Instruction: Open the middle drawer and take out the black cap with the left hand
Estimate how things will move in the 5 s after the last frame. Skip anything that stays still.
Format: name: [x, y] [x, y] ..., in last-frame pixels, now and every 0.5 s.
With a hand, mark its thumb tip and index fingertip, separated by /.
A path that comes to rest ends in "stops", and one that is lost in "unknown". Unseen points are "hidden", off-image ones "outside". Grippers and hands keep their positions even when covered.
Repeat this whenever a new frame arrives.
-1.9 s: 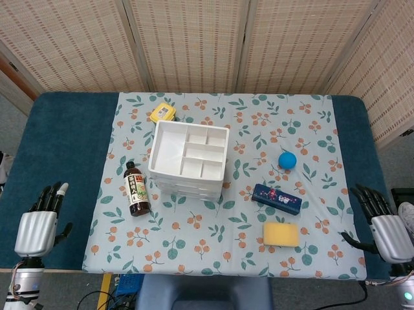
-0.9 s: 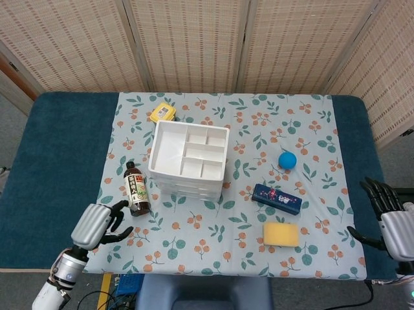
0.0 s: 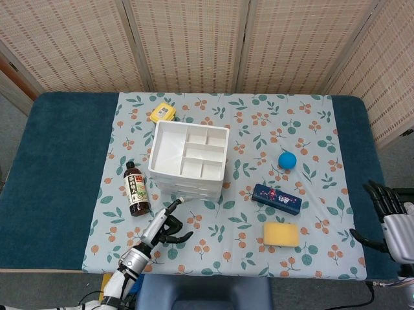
left robot hand: [192, 232]/[190, 198] [192, 221]/[186, 190] [194, 215]/[187, 186] [196, 211]/[190, 184] [199, 208]/[194, 183] [201, 205]/[196, 182] [201, 205]/[198, 183] [201, 206]/[198, 185] [200, 211]/[198, 191] [198, 219]/[195, 195] [187, 230]/[186, 202]
right robot hand: [350, 230]/[364, 185] [350, 230]/[364, 185] [351, 231]/[364, 186] [351, 231]/[365, 186] [352, 231]/[367, 186] [354, 231]/[368, 187] [354, 231]/[369, 187] [354, 231]/[369, 187] [353, 231]/[368, 188] [354, 232]/[368, 188] [356, 232]/[372, 187]

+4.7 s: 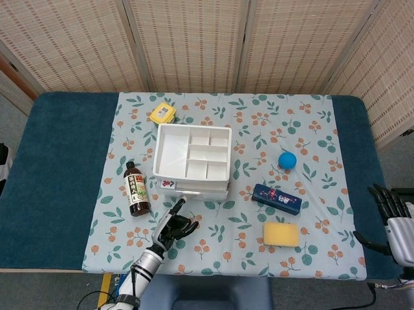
clear plastic drawer: [192, 176] [192, 176] [192, 176] [192, 176] [192, 176] [193, 179] [192, 186] [192, 194] [191, 200] stops
black cap: hidden hidden hidden hidden hidden hidden [186, 188] [185, 194] [185, 200] stops
mahjong tile: [168, 184] [168, 184] [168, 184] [168, 184] [168, 184] [168, 188] [167, 198] [166, 206] [166, 212] stops
short wooden pencil: hidden hidden hidden hidden hidden [193, 194] [193, 202] [192, 211] [192, 217] stops
left robot hand: [197, 223]/[193, 196] [180, 234]/[181, 206] [167, 225]/[170, 193] [161, 218]/[166, 185] [164, 216]/[171, 184] [168, 219]/[175, 192] [168, 226]/[173, 202] [167, 233]/[172, 209] [167, 238]/[171, 215] [162, 235]/[172, 209] [159, 211]/[170, 195]
right robot hand: [354, 232]/[369, 188] [358, 232]/[374, 186] stops

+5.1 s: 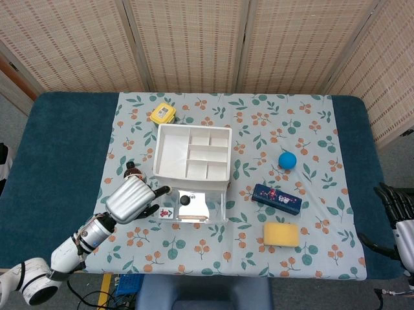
left robot hand: [158, 206]/[170, 192] [172, 204]/[186, 194] [178, 205]/[191, 197] stops
right robot hand: [358, 234]/[375, 188] [362, 235]/[379, 189] [362, 235]/[379, 190] [362, 235]/[380, 190] [362, 234]/[380, 189] [363, 234]/[381, 189] [364, 234]/[382, 189] stops

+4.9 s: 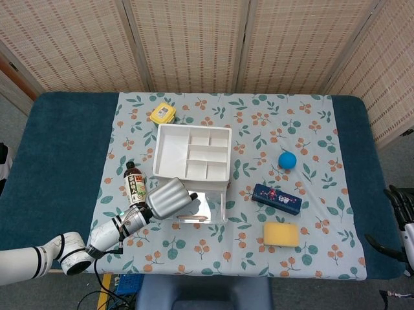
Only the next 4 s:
black cap: hidden hidden hidden [151, 197] [126, 208] [123, 225] [126, 231] [124, 236] [123, 240]
left robot hand: [180, 205]/[191, 200] [181, 203]/[192, 198] [178, 200]/[188, 194] [154, 200]/[163, 193] [123, 210]/[130, 203] [119, 227]/[128, 219] [120, 230]/[129, 220] [99, 218]/[105, 202] [87, 212]/[91, 192]
right robot hand: [365, 235]/[384, 190] [365, 235]/[384, 190] [365, 234]/[384, 189] [362, 233]/[380, 188] [356, 230]/[372, 184] [355, 231]/[371, 185] [356, 231]/[372, 186] [355, 232]/[370, 187] [354, 232]/[369, 188]

